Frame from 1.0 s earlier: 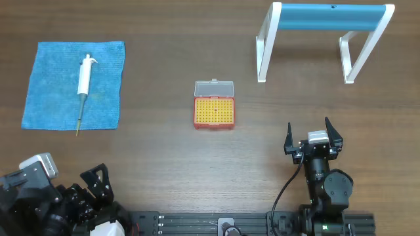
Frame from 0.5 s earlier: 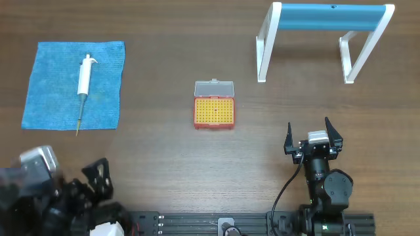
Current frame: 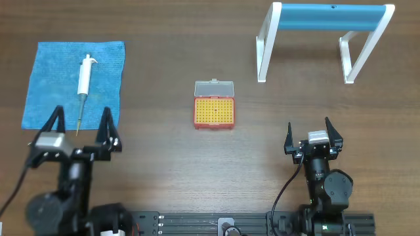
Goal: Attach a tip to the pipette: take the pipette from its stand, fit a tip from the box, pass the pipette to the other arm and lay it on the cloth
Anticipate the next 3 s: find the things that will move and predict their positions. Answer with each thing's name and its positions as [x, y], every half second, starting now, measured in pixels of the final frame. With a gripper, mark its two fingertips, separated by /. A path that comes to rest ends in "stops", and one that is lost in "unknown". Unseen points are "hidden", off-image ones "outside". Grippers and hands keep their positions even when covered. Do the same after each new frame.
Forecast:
robot's left gripper: [64, 107]/[107, 109] [89, 109]/[126, 112] [104, 120]/[136, 120] stops

